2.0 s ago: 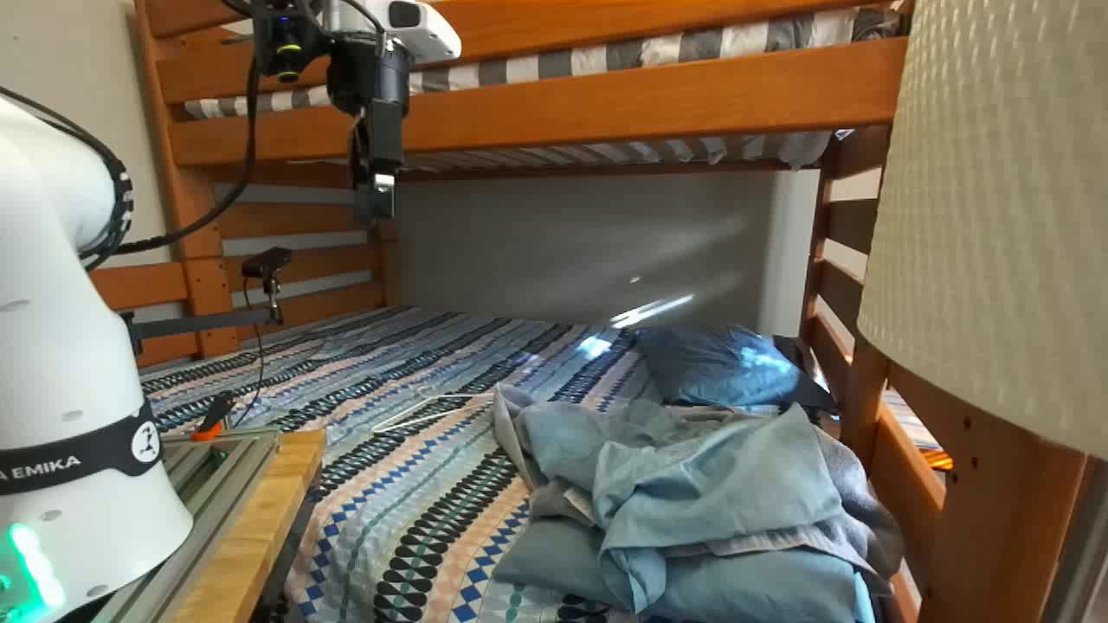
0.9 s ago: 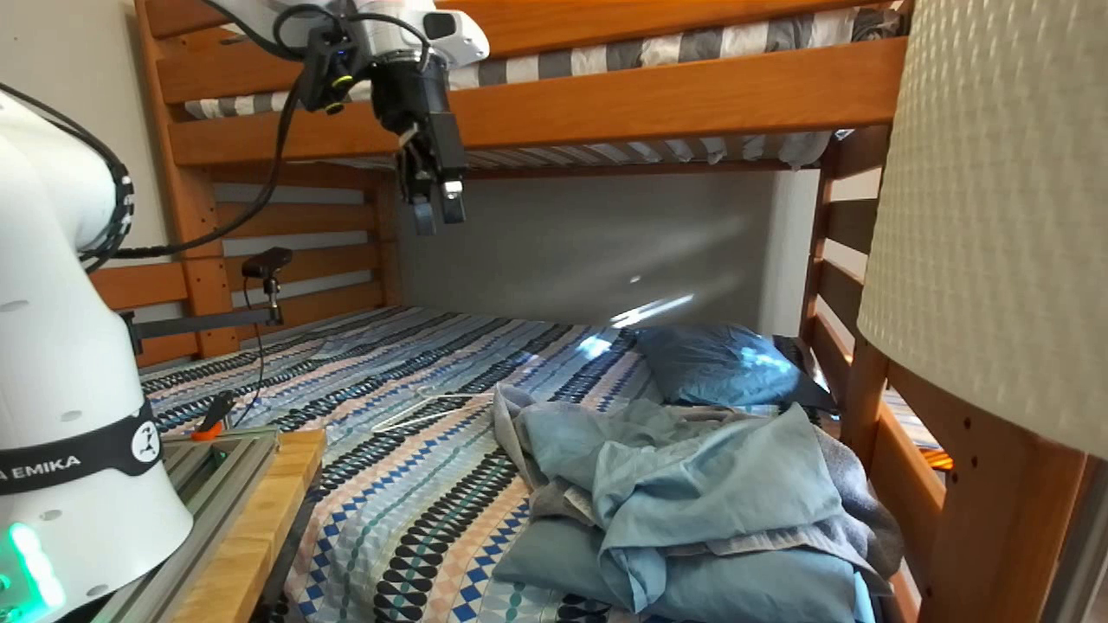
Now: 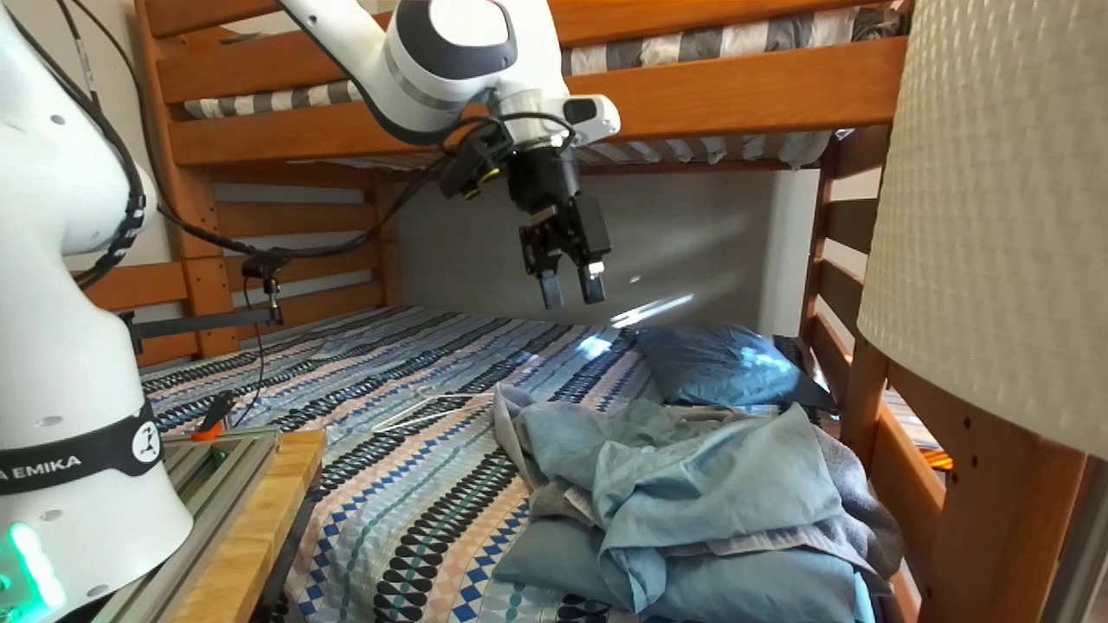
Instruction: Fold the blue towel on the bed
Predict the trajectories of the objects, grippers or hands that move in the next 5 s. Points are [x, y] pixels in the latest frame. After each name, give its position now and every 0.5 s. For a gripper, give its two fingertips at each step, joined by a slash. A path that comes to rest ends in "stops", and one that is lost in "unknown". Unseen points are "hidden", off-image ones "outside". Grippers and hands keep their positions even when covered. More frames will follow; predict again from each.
blue towel: [679, 481] [679, 481] [679, 481] [679, 481] [679, 481] [679, 481] [679, 483] [676, 477] [673, 469] [663, 450] [648, 426]
gripper: [597, 300]/[560, 306] [605, 314]/[566, 317] [617, 340]/[577, 337] [631, 432]/[587, 413] [650, 498]/[602, 467] [652, 499]/[604, 468] [666, 533]/[616, 498] [710, 526]/[668, 501] [693, 517]/[680, 510] [661, 438]/[659, 438] [625, 376]/[622, 376]

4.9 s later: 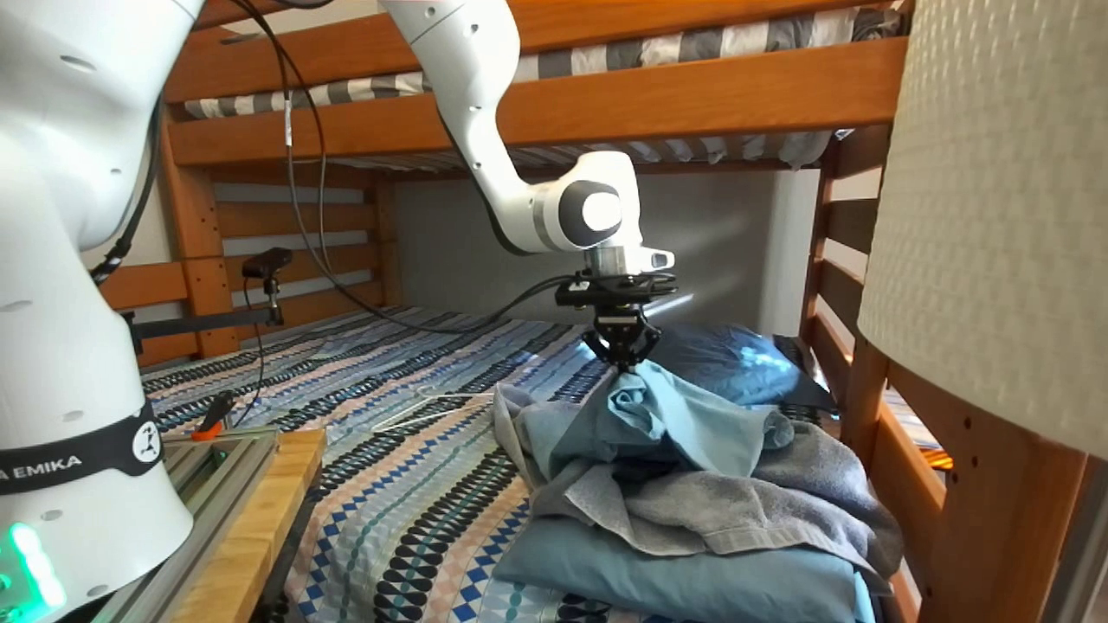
gripper: [630, 385]/[627, 385] [618, 373]/[616, 374] [628, 392]/[626, 391] [629, 383]/[626, 383] [617, 379]/[615, 379] [622, 379]/[604, 371] [697, 382]/[655, 364] [697, 381]/[655, 361] [706, 388]/[675, 363] [723, 415]/[704, 390] [701, 413]/[696, 404]

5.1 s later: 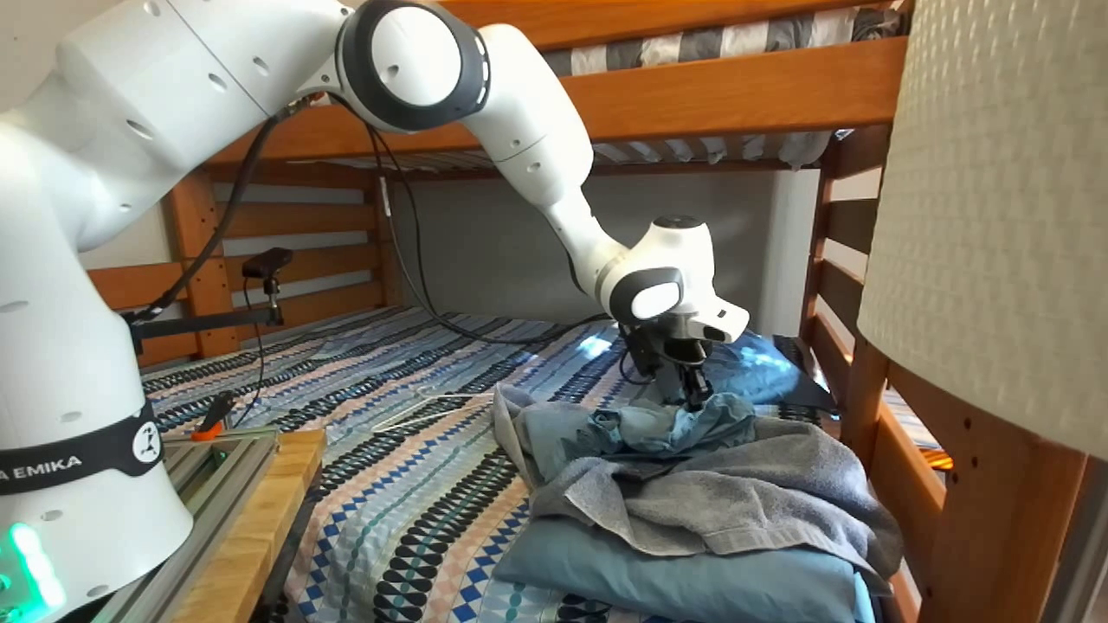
blue towel: [634, 433] [632, 426] [623, 413] [618, 420] [613, 427] [609, 433] [609, 434] [609, 434] [609, 434] [607, 431] [597, 423]
gripper: [696, 410]/[693, 405] [681, 383]/[681, 383] [623, 330]/[623, 330] [619, 348]/[609, 337] [655, 381]/[634, 355] [627, 394]/[607, 363] [617, 409]/[598, 379] [619, 422]/[603, 395] [614, 424]/[608, 413] [600, 408]/[599, 407] [551, 352]/[550, 351]

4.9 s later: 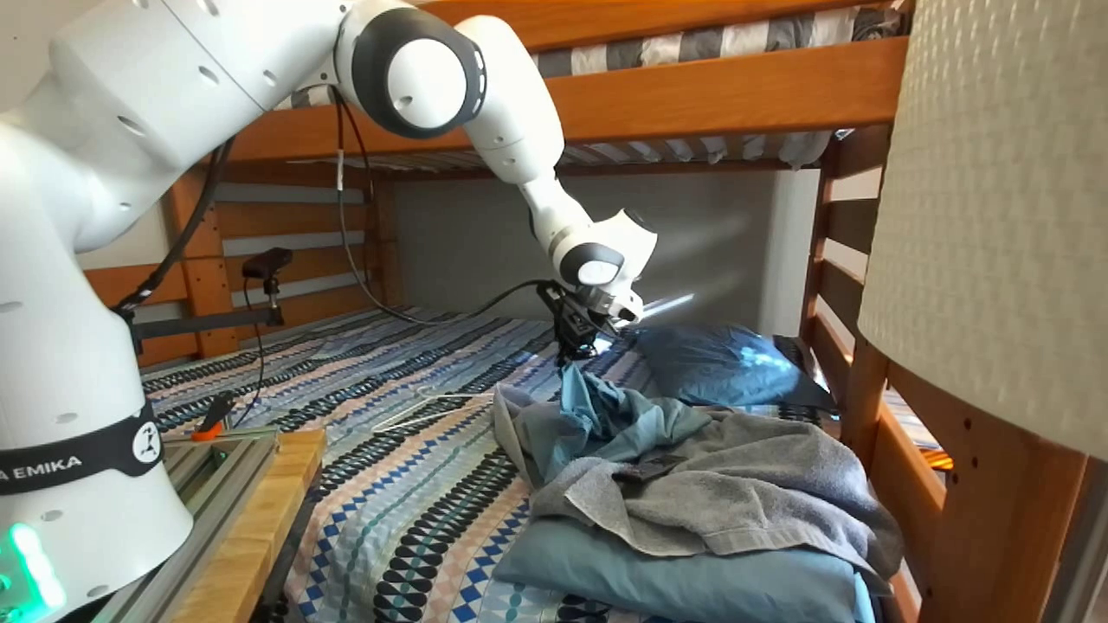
blue towel: [601, 424] [588, 421] [587, 431] [587, 431] [587, 431] [587, 431] [587, 431] [587, 431] [597, 426] [629, 421] [637, 422]
gripper: [563, 366]/[562, 365] [525, 335]/[520, 329] [573, 350]/[554, 329] [638, 381]/[609, 357] [656, 404]/[624, 383] [664, 415]/[630, 395] [670, 420]/[647, 407] [658, 419]/[654, 417] [695, 405]/[694, 405] [754, 389]/[754, 388] [750, 399]/[735, 387]

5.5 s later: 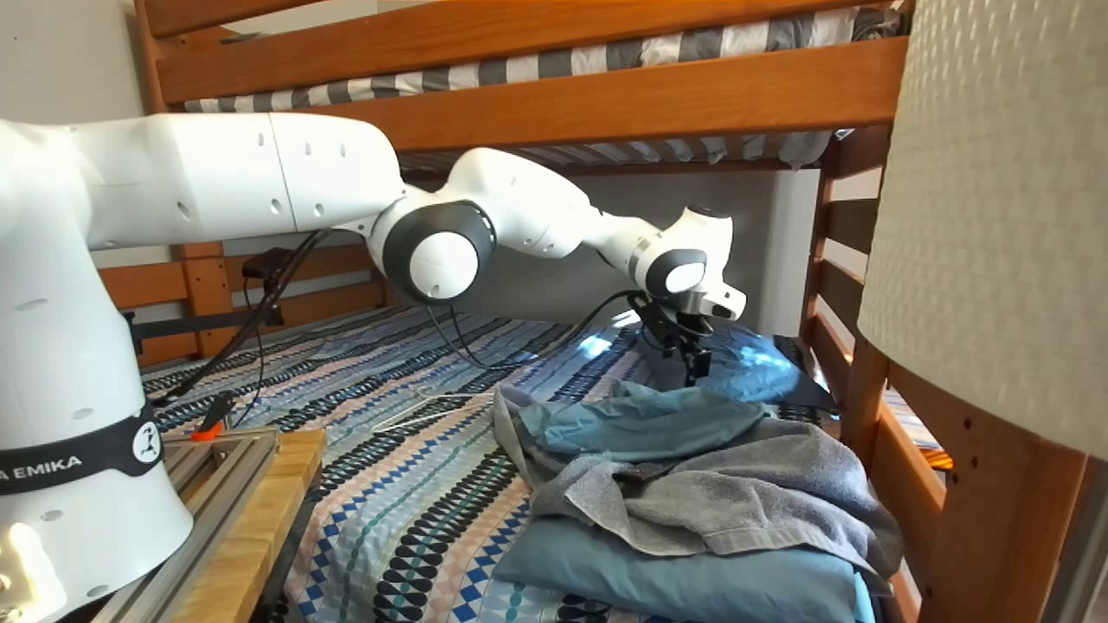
gripper: [690, 385]/[670, 359] [641, 390]/[618, 364] [637, 401]/[610, 382] [636, 403]/[622, 394] [629, 388]/[628, 388] [615, 357]/[614, 356] [645, 377]/[627, 365] [705, 409]/[677, 386] [683, 428]/[669, 404] [680, 430]/[674, 407] [677, 443]/[671, 421]

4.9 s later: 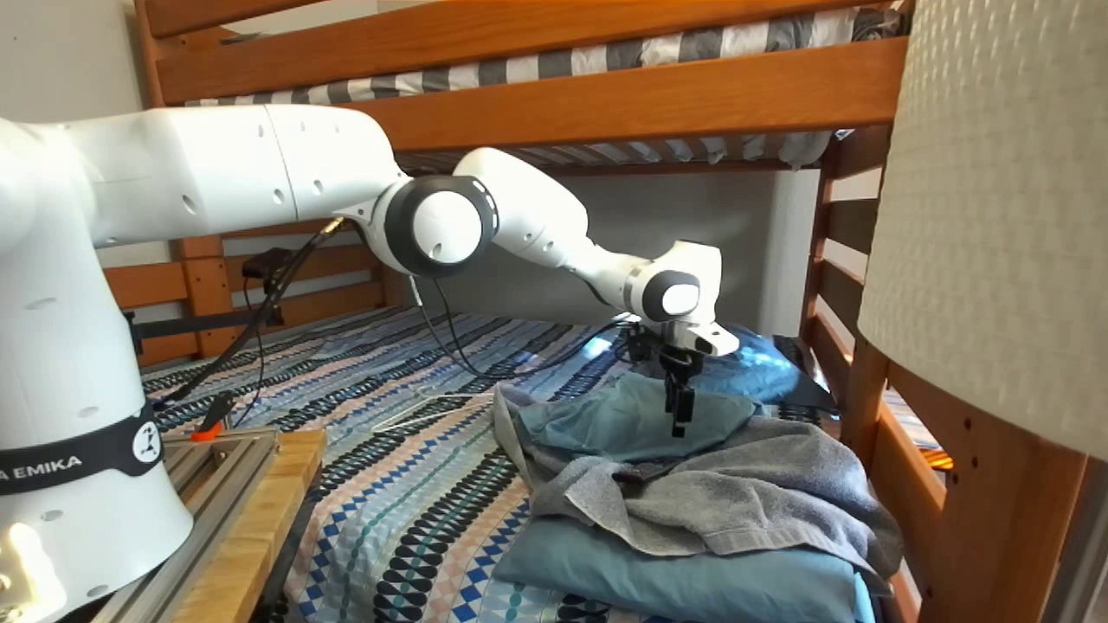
gripper: [679, 435]/[672, 412] [672, 461]/[666, 437] [687, 462]/[677, 435] [678, 456]/[670, 435] [663, 454]/[662, 448] [662, 409]/[661, 408] [639, 355]/[638, 354] [621, 378]/[621, 377] [650, 394]/[638, 383] [722, 394]/[700, 370] [749, 399]/[736, 375]

